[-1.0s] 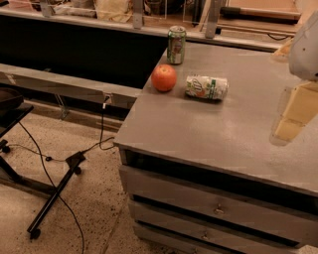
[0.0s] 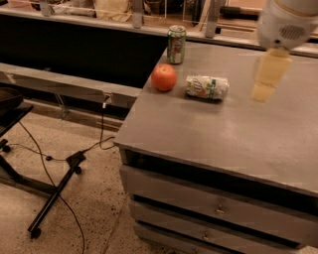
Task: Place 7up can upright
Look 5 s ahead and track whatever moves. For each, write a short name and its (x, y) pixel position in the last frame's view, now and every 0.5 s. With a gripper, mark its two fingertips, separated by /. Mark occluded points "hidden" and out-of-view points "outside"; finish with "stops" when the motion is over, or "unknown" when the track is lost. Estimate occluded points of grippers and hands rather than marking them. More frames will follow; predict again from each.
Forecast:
white 7up can: (207, 88) (207, 88) (207, 88) (207, 88) (207, 88) (209, 84) (212, 81) (232, 69) (247, 58) (246, 58) (219, 58)
robot gripper: (258, 101)/(256, 64) (227, 93)/(227, 62) (195, 84)/(197, 60) (194, 89)/(197, 67) (193, 94)/(196, 74) (194, 90)/(198, 72) (196, 85)/(200, 69) (214, 73)/(217, 53) (230, 62)/(230, 40) (232, 60)/(231, 35) (213, 57)/(210, 30)

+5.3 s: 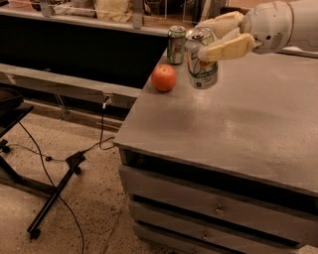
white 7up can: (201, 58) (197, 53) (197, 49) (202, 60) (207, 73) (195, 88) (186, 102) stops
robot gripper: (200, 55)/(197, 27) (195, 50)/(192, 21) (193, 47)/(192, 15) (197, 59)/(203, 27) (202, 72)/(209, 44) (190, 86)/(199, 60) (182, 103)/(191, 76) (180, 107)/(190, 80) (180, 104)/(189, 78) (185, 114)/(201, 73) (191, 124)/(212, 69)

